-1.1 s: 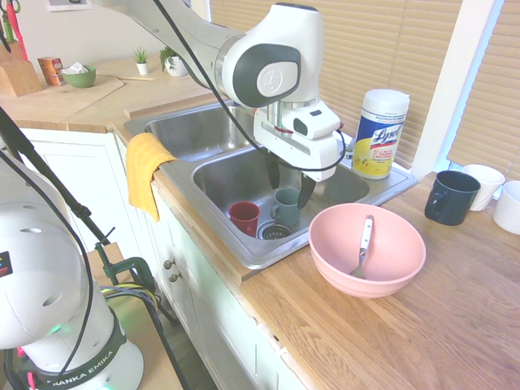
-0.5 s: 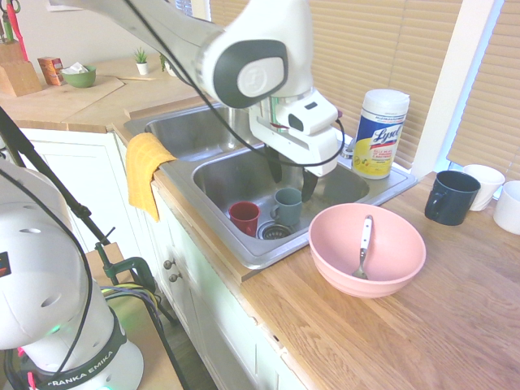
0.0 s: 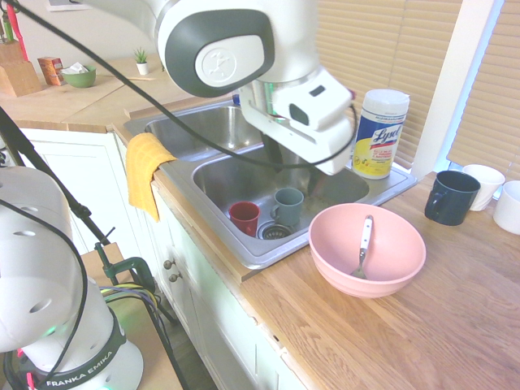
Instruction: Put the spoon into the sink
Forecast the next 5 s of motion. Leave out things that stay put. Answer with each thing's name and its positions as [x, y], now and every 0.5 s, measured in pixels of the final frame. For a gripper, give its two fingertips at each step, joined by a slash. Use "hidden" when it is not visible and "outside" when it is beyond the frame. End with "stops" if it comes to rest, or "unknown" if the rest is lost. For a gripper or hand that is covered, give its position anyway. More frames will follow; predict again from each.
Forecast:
white-handled spoon: [363, 248] [363, 248] [363, 248] [365, 248] [368, 248] [371, 247] [379, 247] [372, 213] [326, 178] [301, 177] [302, 204]
gripper: [319, 193]/[287, 169] [374, 214]/[337, 187] [389, 253]/[348, 234] [398, 251]/[357, 235] [392, 245]/[364, 235] [384, 239]/[375, 236] [388, 237]/[386, 236] [390, 199]/[388, 199] [333, 156]/[330, 155] [301, 159]/[299, 159] [311, 195]/[309, 195]

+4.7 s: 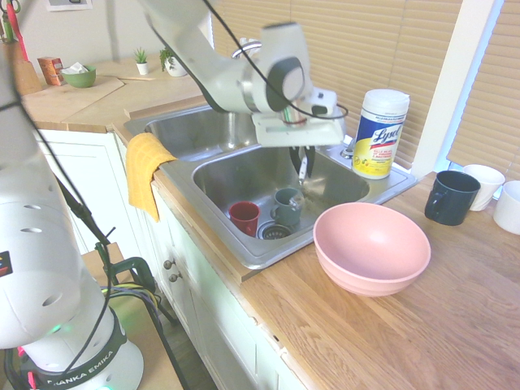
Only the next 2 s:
white-handled spoon: [301, 184] [304, 214] [310, 225] hidden hidden
gripper: [308, 168]/[306, 168] [310, 205]/[308, 205] [318, 226]/[316, 226] [320, 230]/[318, 230] [323, 229]/[321, 229]

